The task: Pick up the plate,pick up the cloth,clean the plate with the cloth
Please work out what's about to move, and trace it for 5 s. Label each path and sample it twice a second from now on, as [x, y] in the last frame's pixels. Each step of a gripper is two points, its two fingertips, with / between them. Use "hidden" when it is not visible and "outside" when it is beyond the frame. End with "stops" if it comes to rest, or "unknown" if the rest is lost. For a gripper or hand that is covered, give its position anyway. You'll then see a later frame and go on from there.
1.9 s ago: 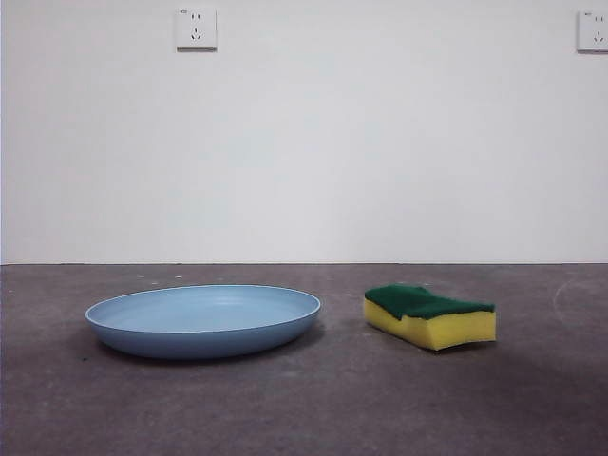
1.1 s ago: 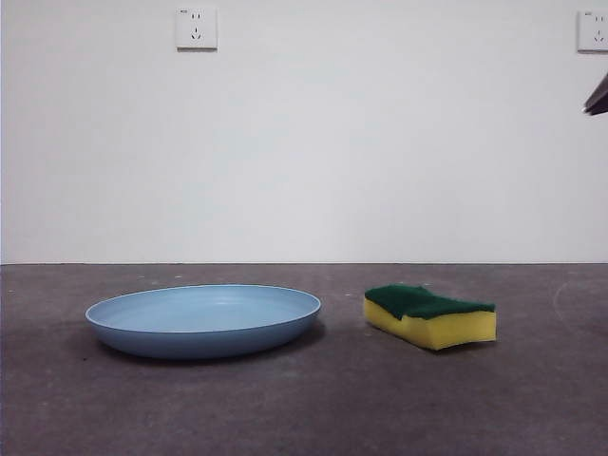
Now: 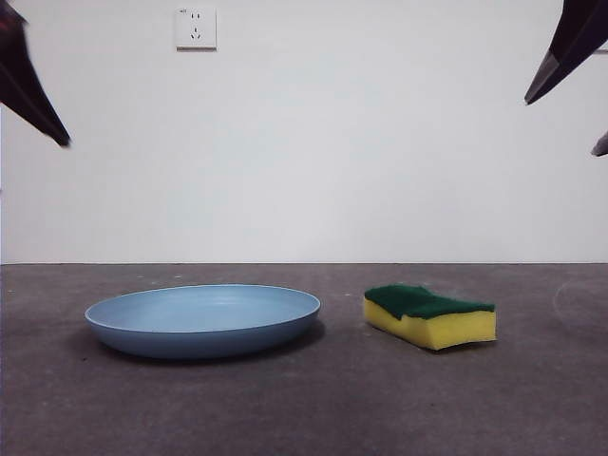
blue plate: [202, 321] [202, 321] [202, 321] [205, 322] [217, 320] [217, 289] [202, 228] [190, 211] [196, 207] [242, 201] [322, 158]
green and yellow sponge: [429, 316] [429, 316] [429, 316] [429, 316] [429, 316] [429, 316] [429, 316] [429, 316] [411, 270] [367, 175] [312, 122]
left gripper: [67, 144]/[0, 192] [126, 224]/[55, 255] [154, 284]/[85, 306] [152, 309]/[101, 325] [137, 309]/[127, 312] [142, 265]/[132, 267] [132, 201]/[122, 203] [121, 183]/[112, 186] [126, 179]/[117, 182] [167, 173]/[158, 176] [235, 132]/[226, 136]
right gripper: [526, 103]/[593, 154] [527, 108]/[595, 162] [530, 112]/[600, 166] [530, 112]/[600, 166] [522, 102]/[590, 154] [475, 78]/[537, 119] [417, 192]/[480, 205] [400, 312]/[459, 304] [398, 270]/[431, 262] [365, 174]/[381, 169] [312, 119]/[330, 117]

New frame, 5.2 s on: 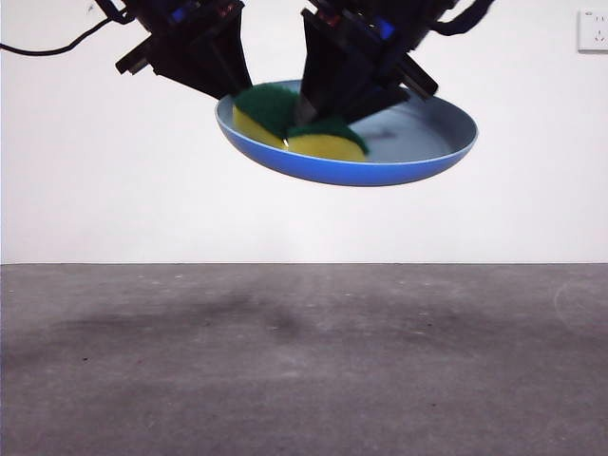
blue plate: [346, 134] [322, 144] [341, 131] [331, 136] [317, 129] [234, 202] [209, 266] [214, 309] [215, 317] stops
green and yellow sponge: [297, 127] [407, 134] [319, 108] [392, 131] [337, 116] hidden hidden [465, 50] [446, 241] [465, 307] [469, 313]
left gripper: [255, 109]/[246, 113] [232, 117]/[224, 120] [245, 105]/[236, 108] [240, 105]/[232, 109] [228, 102]/[219, 105] [166, 165]/[158, 167] [158, 213]/[131, 216] [181, 237]/[123, 241] [173, 40]/[104, 47] [158, 0]/[88, 6] [156, 0]/[85, 6]
right gripper: [298, 123]/[316, 123] [404, 142]/[422, 133] [318, 106]/[336, 104] [387, 135]/[405, 128] [337, 116]/[355, 113] outside outside [462, 49]/[479, 40] [443, 241]/[460, 231] [410, 320]/[488, 305] [403, 191]/[493, 192]

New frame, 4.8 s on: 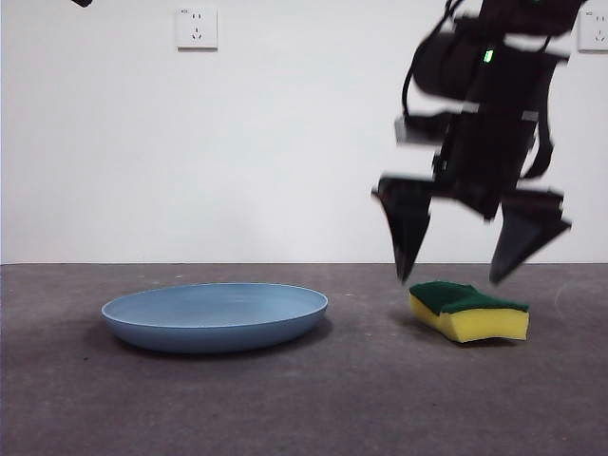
left gripper: [156, 0]/[85, 6] outside [63, 9]/[58, 16] [62, 19]/[57, 26] [65, 37]/[59, 44] outside outside outside outside outside outside
right gripper: [403, 282]/[494, 283] [403, 79]/[491, 80] [497, 4]/[532, 8] [565, 43]/[570, 50] [572, 62]/[577, 70] [571, 61]/[577, 70] [571, 61]/[577, 70] [572, 61]/[578, 70] [572, 61]/[578, 70] [573, 62]/[579, 72] outside

